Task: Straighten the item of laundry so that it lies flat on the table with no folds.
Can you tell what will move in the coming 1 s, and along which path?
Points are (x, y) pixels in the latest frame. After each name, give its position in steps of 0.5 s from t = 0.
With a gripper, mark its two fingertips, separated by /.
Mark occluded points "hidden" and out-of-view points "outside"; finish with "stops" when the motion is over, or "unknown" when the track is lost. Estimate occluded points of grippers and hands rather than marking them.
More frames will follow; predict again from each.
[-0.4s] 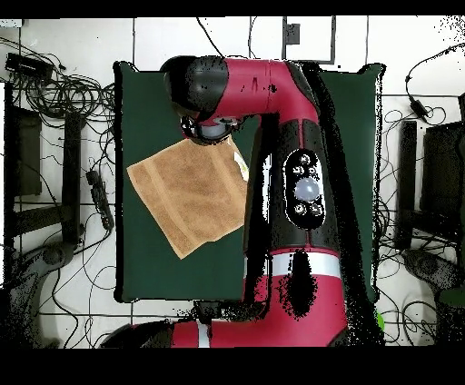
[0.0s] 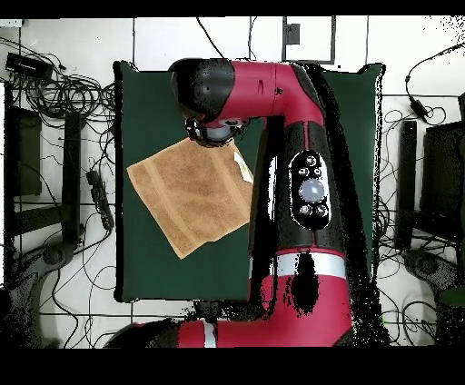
gripper: (211, 136)/(227, 133) (219, 145)/(235, 143) (229, 159)/(245, 156)

